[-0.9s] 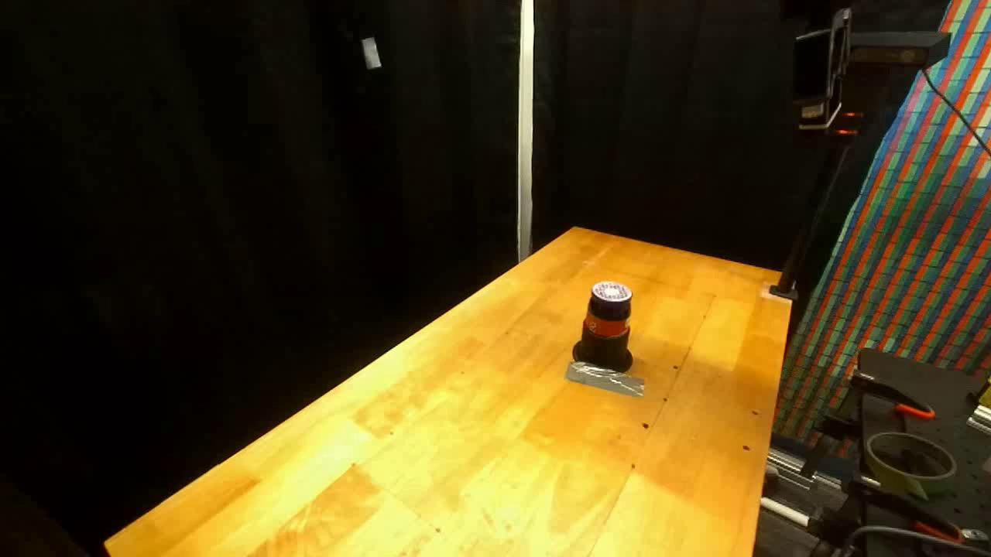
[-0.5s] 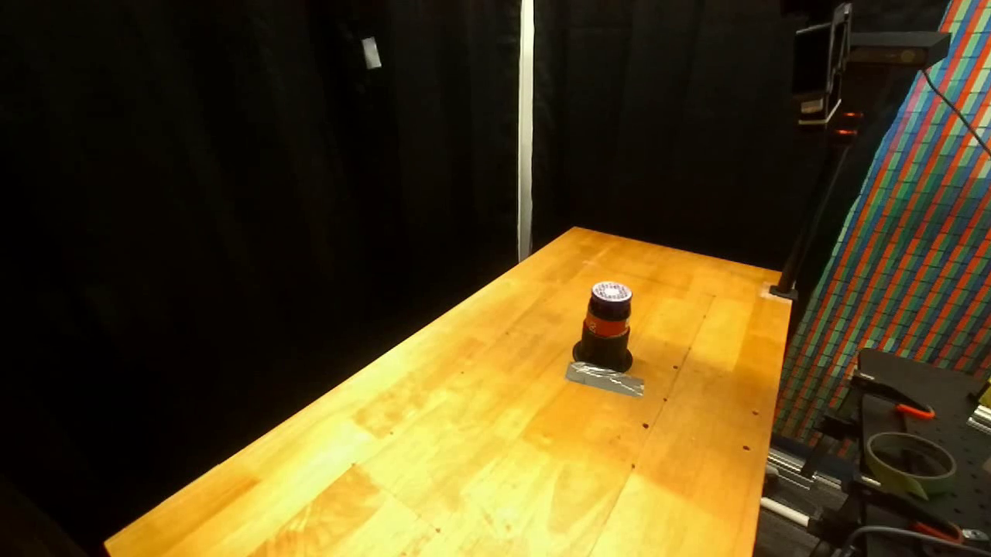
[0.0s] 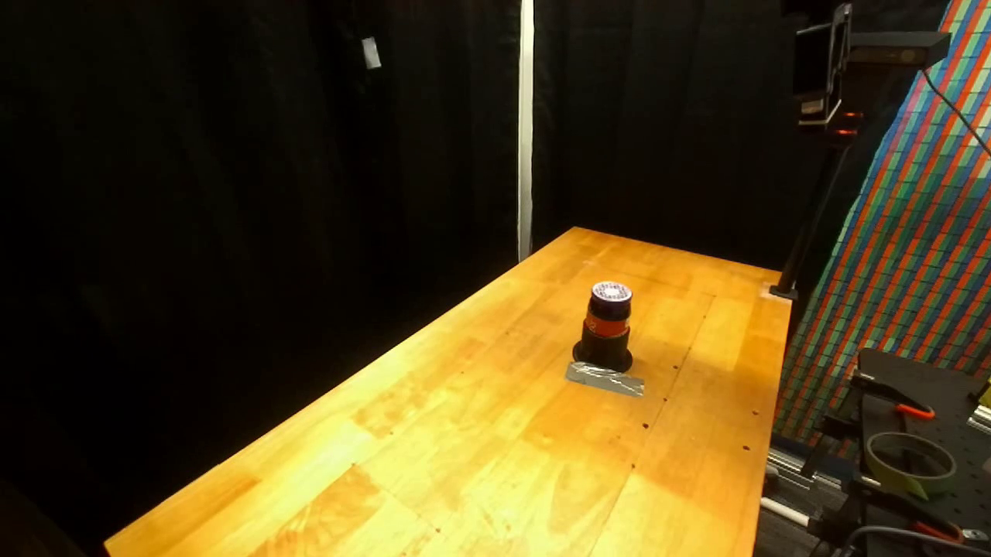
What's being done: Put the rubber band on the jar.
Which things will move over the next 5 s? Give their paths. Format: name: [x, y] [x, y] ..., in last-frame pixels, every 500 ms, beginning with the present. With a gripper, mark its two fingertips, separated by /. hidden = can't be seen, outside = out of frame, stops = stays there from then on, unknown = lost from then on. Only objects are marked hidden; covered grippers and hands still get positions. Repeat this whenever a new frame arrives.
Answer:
thin tan rubber band: [824, 111] [715, 162] [634, 211] [601, 253] [600, 275] [604, 289] [610, 292] [617, 288] [625, 292] [640, 311] [627, 312]
gripper: [826, 108]/[812, 131] [746, 138]/[727, 163] [638, 208]/[602, 234] [618, 239]/[582, 267] [618, 263]/[583, 292] [619, 278]/[583, 306] [629, 283]/[594, 310] [637, 279]/[601, 305] [646, 283]/[609, 309] [662, 303]/[625, 329] [664, 320]/[644, 332]

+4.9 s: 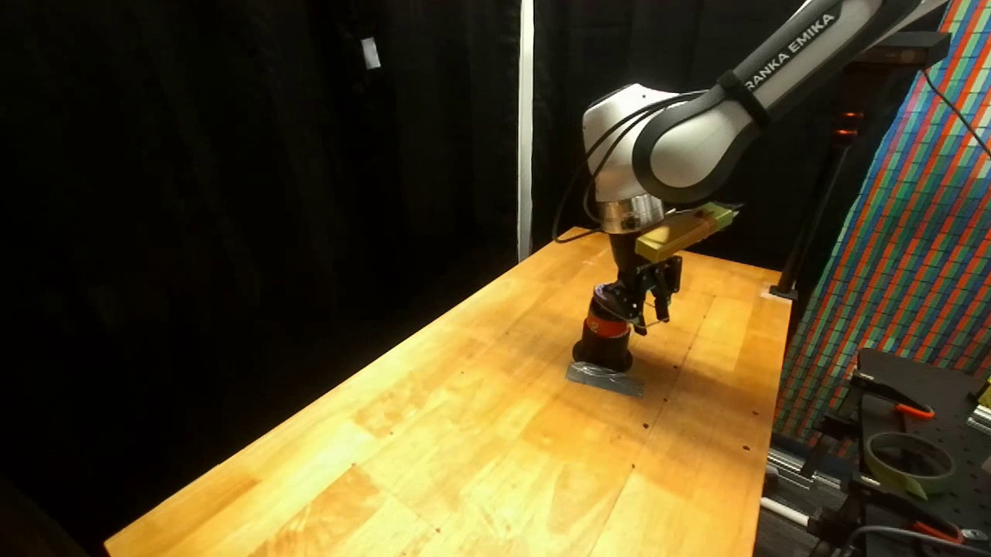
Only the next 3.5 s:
gripper: [663, 319]/[642, 332] [656, 318]/[653, 319] [664, 301]/[660, 303] [673, 310]/[669, 311] [662, 297]/[658, 298] [664, 294]/[660, 295] [667, 296]/[663, 298] [664, 283]/[659, 283]

